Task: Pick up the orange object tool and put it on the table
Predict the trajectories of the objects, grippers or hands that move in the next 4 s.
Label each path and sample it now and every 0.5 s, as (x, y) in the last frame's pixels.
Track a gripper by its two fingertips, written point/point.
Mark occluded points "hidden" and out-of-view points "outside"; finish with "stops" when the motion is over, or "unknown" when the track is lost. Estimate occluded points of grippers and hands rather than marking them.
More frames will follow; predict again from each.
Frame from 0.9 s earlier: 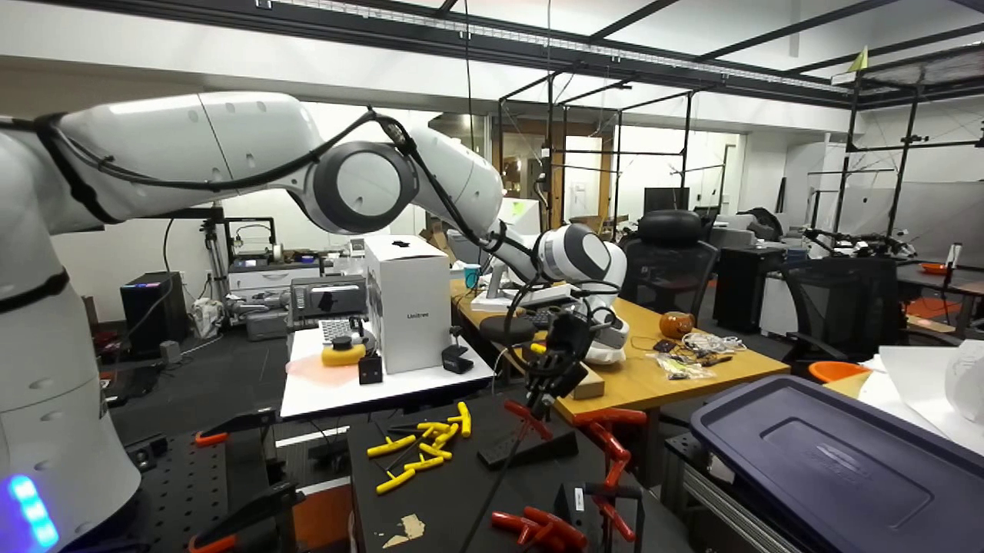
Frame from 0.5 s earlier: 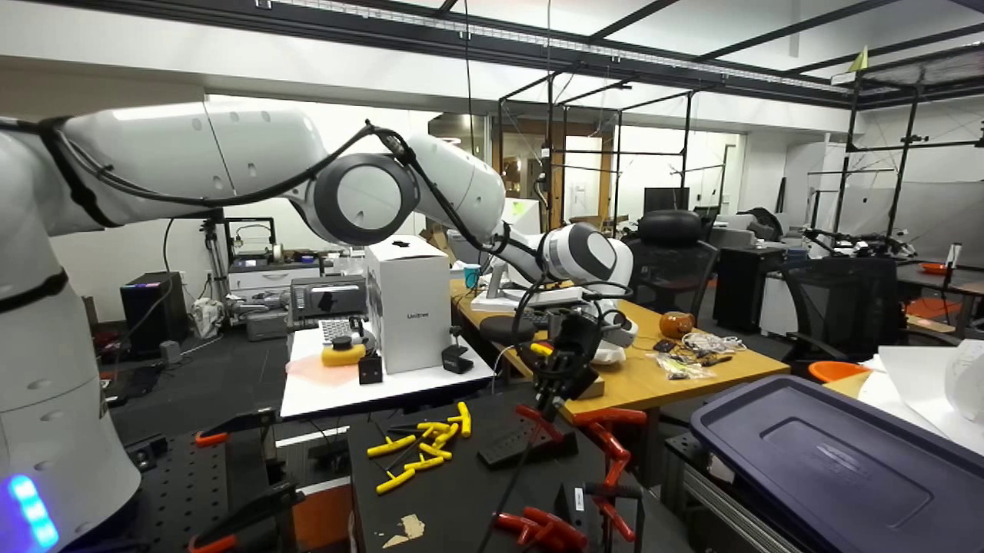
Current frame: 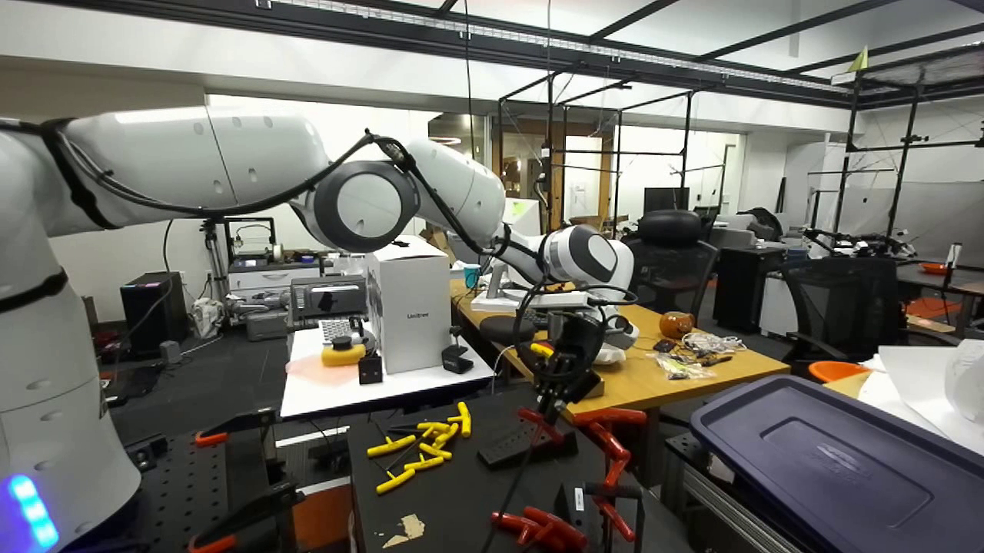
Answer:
orange T-handle hex key: (529, 452) (527, 459) (519, 478) (509, 497) (503, 512) stops
gripper: (549, 423)/(541, 421) (547, 434)/(539, 431) (542, 448)/(533, 445) (550, 451)/(527, 441) (571, 445)/(528, 427) (591, 412)/(548, 395) (597, 386)/(558, 365) (624, 373)/(588, 352) (654, 358)/(618, 339)

